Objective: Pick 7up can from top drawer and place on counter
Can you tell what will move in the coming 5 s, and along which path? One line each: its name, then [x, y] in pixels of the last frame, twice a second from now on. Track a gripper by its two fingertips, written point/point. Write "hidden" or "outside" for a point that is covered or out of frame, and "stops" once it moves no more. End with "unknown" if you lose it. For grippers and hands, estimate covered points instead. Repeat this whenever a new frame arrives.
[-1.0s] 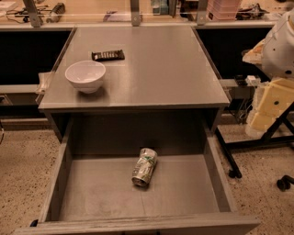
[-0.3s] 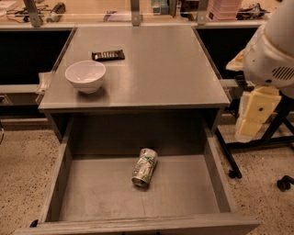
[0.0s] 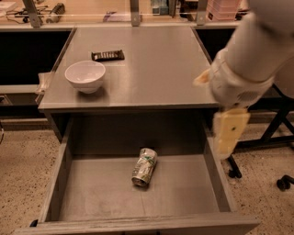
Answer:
robot gripper with yellow fingers: [194, 83]/[221, 157] [174, 118]/[212, 185] [166, 125]/[209, 187] [150, 136]/[202, 186] [143, 140]/[199, 185] [134, 141]/[191, 174] [118, 148]/[176, 160] [119, 147]/[175, 160] [121, 147]/[174, 161] [123, 157]/[165, 170] [130, 168]/[150, 173]

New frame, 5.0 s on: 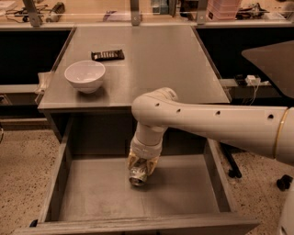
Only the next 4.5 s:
silver and green 7up can: [141, 168] [147, 158] [159, 138] [175, 115] [182, 90] [183, 75] [181, 76] [179, 77] stops
robot gripper with yellow fingers: [130, 168]/[150, 173] [135, 158]/[156, 164] [146, 140]/[169, 145] [161, 116]/[186, 121] [170, 90]/[193, 95] [172, 72]/[192, 83] [171, 73]/[188, 86] [168, 74]/[185, 88] [164, 71]/[183, 89] [156, 55]/[193, 89]

